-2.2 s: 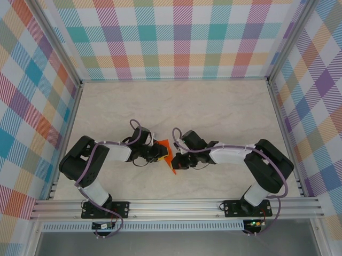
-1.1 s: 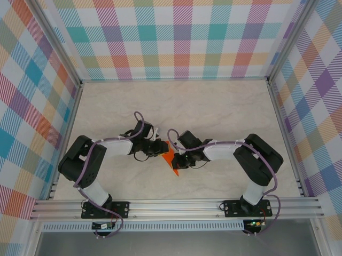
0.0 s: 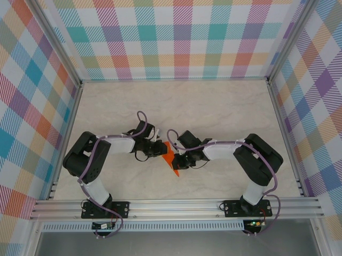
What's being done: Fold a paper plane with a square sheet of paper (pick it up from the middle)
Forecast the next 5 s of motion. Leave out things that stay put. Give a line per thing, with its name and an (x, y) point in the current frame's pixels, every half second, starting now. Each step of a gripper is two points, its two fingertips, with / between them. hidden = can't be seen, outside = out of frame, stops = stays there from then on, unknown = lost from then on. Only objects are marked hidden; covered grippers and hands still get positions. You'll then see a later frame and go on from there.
robot's left gripper: (165, 153)/(167, 152) (155, 146)/(157, 145) (148, 134)/(151, 132) (170, 155)/(171, 155) (171, 161)/(171, 161) (159, 149)/(159, 149) (150, 136)/(150, 136) (164, 150)/(164, 150) stops
robot's right gripper: (174, 169)/(174, 169) (174, 169)/(174, 169) (174, 169)/(174, 169) (174, 169)/(174, 169) (174, 169)/(174, 169) (174, 169)/(174, 169) (174, 169)/(174, 169) (175, 168)/(175, 168) (168, 161)/(168, 161) (172, 169)/(172, 169) (181, 177)/(181, 177)

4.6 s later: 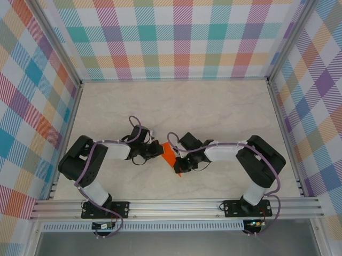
orange paper plane: (168, 155) (166, 154) (165, 153) (165, 153) (166, 152) (171, 148) (183, 149) (186, 154) (183, 156) stops
robot's left gripper: (163, 152)/(163, 152) (161, 151)/(163, 150) (153, 142)/(165, 138) (159, 152)/(172, 150) (157, 156)/(164, 155) (162, 149)/(162, 149) (182, 138)/(182, 138) (177, 154)/(177, 154) stops
robot's right gripper: (175, 172)/(175, 172) (182, 173)/(183, 173) (183, 155)/(199, 156) (194, 153)/(212, 158) (195, 154)/(212, 159) (196, 153)/(214, 159) (201, 141)/(217, 150) (192, 148)/(200, 151) (182, 157)/(190, 158) (182, 158)/(189, 158) (180, 159)/(188, 159)

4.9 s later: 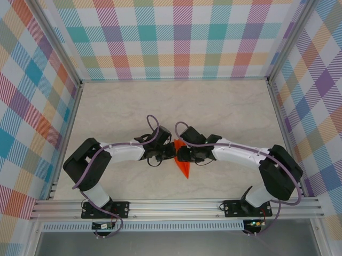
orange paper plane: (182, 157) (181, 157) (181, 158) (180, 157) (178, 147) (176, 131) (178, 131) (176, 129) stops
robot's left gripper: (175, 154)/(175, 154) (174, 154)/(174, 154) (172, 154)/(174, 153) (148, 149)/(160, 144) (135, 152)/(152, 144) (133, 153)/(150, 145) (133, 152)/(150, 145) (129, 136)/(147, 130) (102, 125)/(122, 119) (97, 135)/(116, 130) (103, 129)/(122, 125)
robot's right gripper: (180, 157)/(188, 158) (179, 161)/(187, 161) (180, 162)/(184, 161) (181, 161)/(184, 161) (183, 158)/(184, 158) (178, 134)/(178, 134) (179, 135)/(180, 135) (174, 126)/(184, 126) (221, 113)/(242, 118) (241, 132)/(261, 137) (231, 126)/(250, 128)

